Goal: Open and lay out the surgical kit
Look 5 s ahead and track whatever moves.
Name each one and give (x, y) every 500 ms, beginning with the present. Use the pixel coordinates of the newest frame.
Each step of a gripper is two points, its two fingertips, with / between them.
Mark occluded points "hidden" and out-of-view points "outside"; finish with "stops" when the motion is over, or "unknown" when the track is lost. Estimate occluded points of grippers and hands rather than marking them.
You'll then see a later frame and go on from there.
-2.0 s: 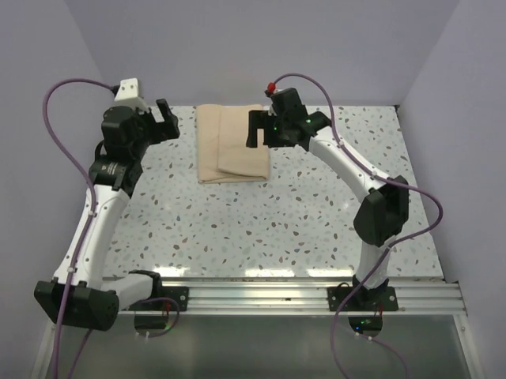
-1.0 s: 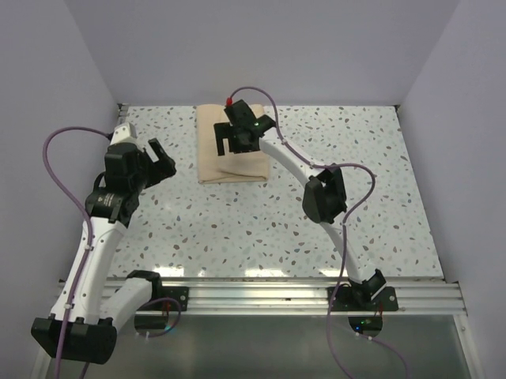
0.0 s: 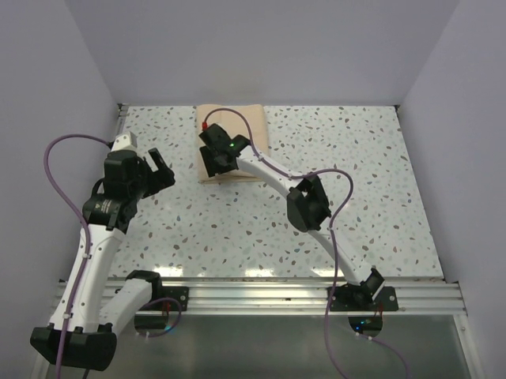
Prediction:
beige cloth wrap: (232, 144) (232, 144) (233, 144) (248, 145) (264, 146) (264, 146) (261, 146) (244, 146) stops
robot's left gripper: (147, 183)/(172, 173) (148, 183)/(173, 173) (147, 174)/(172, 165) (173, 171)/(197, 168) (233, 155)/(254, 159) (233, 163)/(251, 168) (238, 163)/(238, 163) (141, 156)/(169, 148) (154, 193)/(181, 186) (155, 198)/(182, 190) (157, 197)/(185, 190)
robot's right gripper: (214, 173)/(228, 168) (228, 168)/(230, 167) (244, 147)/(244, 147) (306, 148)/(312, 148) (324, 151)/(352, 156) (330, 154)/(359, 159) (326, 154)/(354, 158) (293, 123)/(319, 127) (297, 111)/(318, 117) (304, 120)/(320, 127) (304, 117)/(318, 124)

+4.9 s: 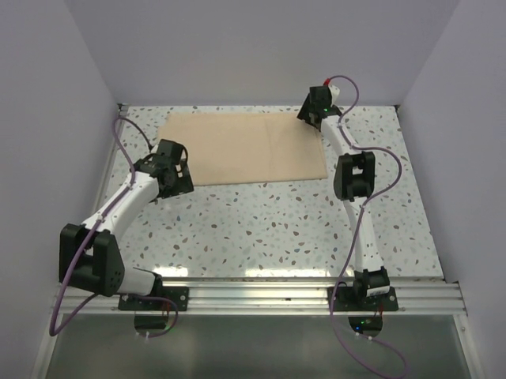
beige cloth wrap: (244, 148) (244, 148) (244, 148) (244, 148) (244, 148) (244, 148) (241, 149) (250, 193) (254, 208) stops
steel instrument tray: hidden hidden hidden hidden hidden hidden (238, 148) (245, 161) (247, 166) stops
robot's left gripper: (157, 198)/(184, 191) (160, 197)/(187, 190) (159, 197)/(186, 190) (159, 197)/(186, 191) (159, 197)/(186, 191) (155, 185)/(183, 178) (146, 179)/(176, 170) (132, 168)/(163, 156) (156, 179)/(185, 171) (191, 164)/(218, 160) (178, 169)/(205, 163)
robot's right gripper: (303, 117)/(318, 124) (305, 114)/(319, 120) (302, 113)/(315, 119) (303, 118)/(312, 122) (308, 121)/(308, 121) (308, 124)/(308, 124) (288, 155)/(288, 155) (341, 232)/(356, 236) (326, 228)/(357, 233) (265, 168)/(289, 166) (255, 159)/(266, 158)

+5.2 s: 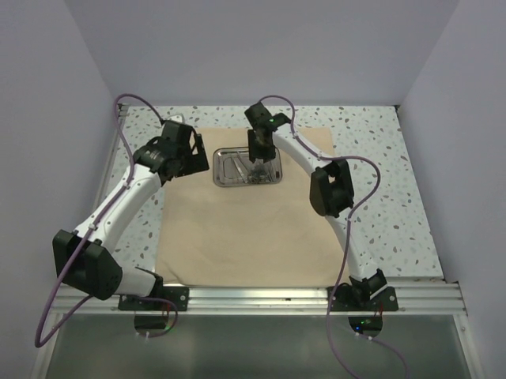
steel scissors: (260, 170) (260, 170) (260, 170) (269, 174) (296, 205) (307, 242) stops
steel tweezers: (239, 169) (239, 169) (239, 169) (239, 169) (239, 169) (239, 169) (239, 169) (238, 169) (237, 168) (234, 168) (228, 168)
robot's left gripper: (176, 171)/(203, 165) (175, 176)/(202, 170) (172, 176)/(199, 171) (172, 171)/(200, 167) (205, 168)/(231, 166) (229, 161)/(245, 160) (232, 157)/(240, 157) (230, 161)/(238, 161) (236, 157)/(236, 157) (233, 157)/(233, 157) (228, 156)/(236, 156)
robot's right gripper: (254, 162)/(264, 161) (255, 165)/(262, 165) (259, 166)/(259, 166) (264, 167)/(264, 167) (304, 207)/(304, 207) (297, 226)/(325, 226) (297, 222)/(324, 221) stops

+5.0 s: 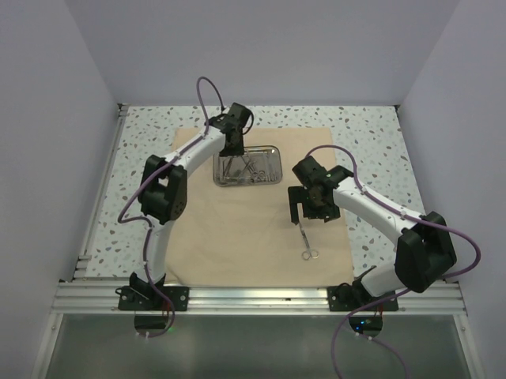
steel tweezers: (229, 167) (232, 169) (240, 170) (241, 170) (243, 169) (230, 180) (213, 209) (205, 230) stops
robot's left gripper: (228, 155)/(236, 154) (236, 163)/(252, 164) (239, 169)/(254, 171) (242, 169)/(253, 170) (245, 167)/(245, 167) (240, 160)/(240, 160) (204, 225)/(208, 225) (201, 204)/(222, 201) (217, 166)/(230, 165) (217, 161)/(227, 161) (221, 161)/(224, 161)
robot's right gripper: (297, 222)/(324, 220) (300, 227)/(327, 225) (301, 229)/(328, 227) (301, 229)/(328, 227) (301, 229)/(328, 227) (300, 225)/(327, 223) (279, 194)/(305, 192) (264, 173)/(285, 172) (264, 174)/(284, 174) (291, 183)/(315, 183) (301, 192)/(325, 192)

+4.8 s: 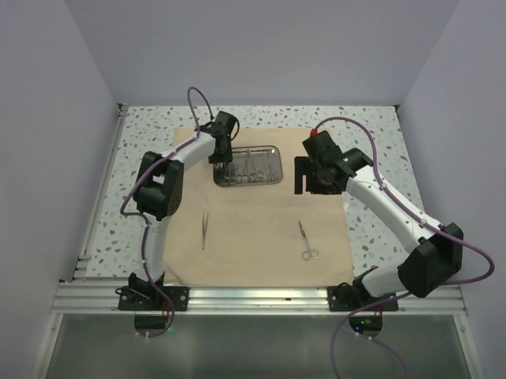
steel tweezers: (224, 168) (221, 193) (217, 217) (213, 234) (210, 239) stops
steel scissors: (254, 167) (254, 167) (254, 167) (254, 167) (254, 167) (254, 167) (256, 169) (264, 173) (274, 181) stops
ring-handled steel forceps: (246, 169) (246, 169) (246, 169) (246, 169) (246, 169) (248, 169) (253, 171) (259, 176) (263, 186) stops
robot's left gripper: (217, 162)/(225, 162) (223, 161)/(223, 161) (214, 165)/(214, 165) (204, 227)/(220, 226) (194, 231)/(215, 228) (193, 233)/(213, 231) (194, 232)/(215, 232) (200, 225)/(220, 224) (202, 226)/(221, 223) (205, 224)/(223, 221) (214, 223)/(232, 221)
robot's right gripper: (299, 192)/(323, 192) (301, 192)/(326, 193) (273, 165)/(294, 166) (248, 153)/(266, 154) (245, 153)/(259, 153) (250, 153)/(254, 153) (252, 155)/(253, 155) (257, 158)/(258, 158) (259, 172)/(269, 170) (271, 168)/(280, 166) (273, 173)/(281, 172)

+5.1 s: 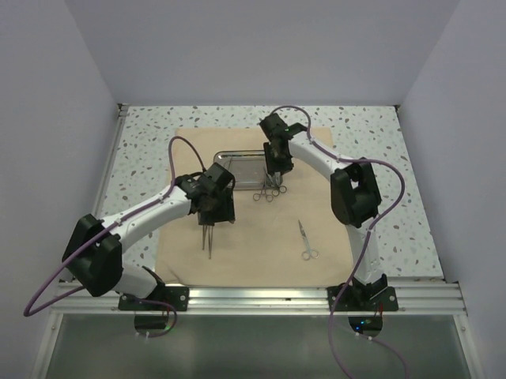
steel scissors: (274, 181) (274, 181) (277, 182) (292, 201) (306, 220) (314, 250) stops
ring-handled steel forceps: (263, 186) (263, 186) (263, 186) (263, 186) (263, 186) (263, 186) (262, 186) (260, 185) (264, 196) (292, 231) (302, 244)
robot's left gripper: (215, 223)/(232, 221) (216, 223)/(233, 220) (215, 222)/(233, 219) (220, 208)/(238, 206) (241, 183)/(257, 184) (250, 177)/(265, 178) (255, 178)/(267, 179) (259, 182)/(264, 182) (260, 188)/(260, 188) (294, 224)/(294, 224) (301, 222)/(320, 224)
robot's right gripper: (273, 175)/(281, 174) (270, 179)/(278, 178) (272, 183)/(275, 183) (274, 179)/(275, 179) (303, 217)/(305, 217) (299, 237)/(326, 236) (302, 224)/(330, 223) (304, 226)/(332, 225) (308, 207)/(338, 207) (328, 169)/(360, 174) (338, 179)/(370, 184)

